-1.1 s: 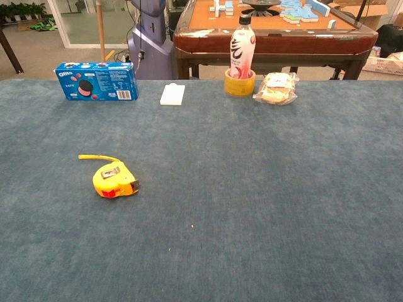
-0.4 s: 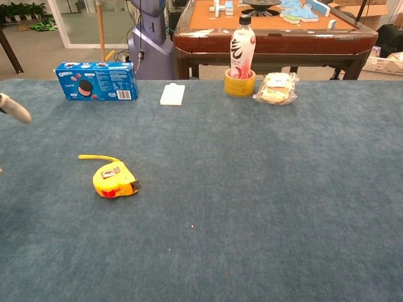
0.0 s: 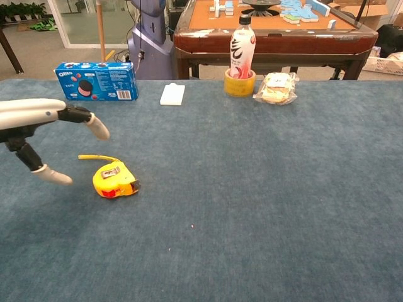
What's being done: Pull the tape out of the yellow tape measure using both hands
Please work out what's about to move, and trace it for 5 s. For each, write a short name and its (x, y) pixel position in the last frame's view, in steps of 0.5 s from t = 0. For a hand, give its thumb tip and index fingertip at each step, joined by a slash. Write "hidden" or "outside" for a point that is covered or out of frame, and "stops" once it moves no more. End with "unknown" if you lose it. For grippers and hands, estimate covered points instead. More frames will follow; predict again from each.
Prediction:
yellow tape measure: (115, 180) (115, 180) (113, 181) (108, 187) (108, 187) (108, 187) (108, 186) (115, 167) (131, 131) (151, 107) (165, 99)
left robot hand: (71, 182)/(107, 138) (104, 189)/(137, 153) (97, 197)/(128, 164) (84, 201)/(114, 168) (89, 204)/(121, 168) (90, 206)/(119, 172) (94, 205)/(118, 173) (103, 187)/(123, 152) (121, 154)/(137, 114) (143, 130)/(155, 88) (158, 122)/(167, 81)
right robot hand: outside outside outside outside outside outside outside outside (374, 99)/(352, 55) (281, 106)/(264, 67) (223, 104)/(211, 68)

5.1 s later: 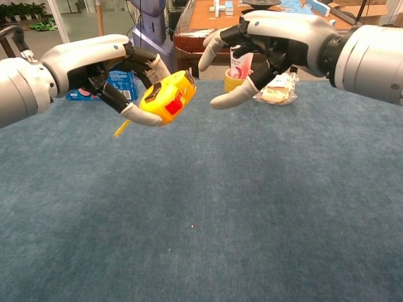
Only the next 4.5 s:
yellow tape measure: (167, 97) (169, 94) (164, 95) (158, 97) (157, 98) (156, 100) (155, 101) (148, 105) (126, 120) (105, 134)
left robot hand: (161, 121)/(169, 79) (163, 117)/(171, 76) (158, 118)/(167, 77) (152, 119)/(162, 79) (151, 119)/(161, 79) (150, 121)/(159, 82) (149, 122)/(158, 83) (141, 125)/(151, 87) (117, 139)/(129, 104) (95, 152)/(109, 118)
right robot hand: (212, 104)/(201, 69) (196, 106)/(188, 72) (191, 107)/(186, 78) (190, 107)/(187, 83) (190, 104)/(191, 82) (195, 98)/(195, 81) (196, 87)/(197, 80) (206, 84)/(206, 77) (236, 71)/(232, 65) (269, 52)/(259, 48)

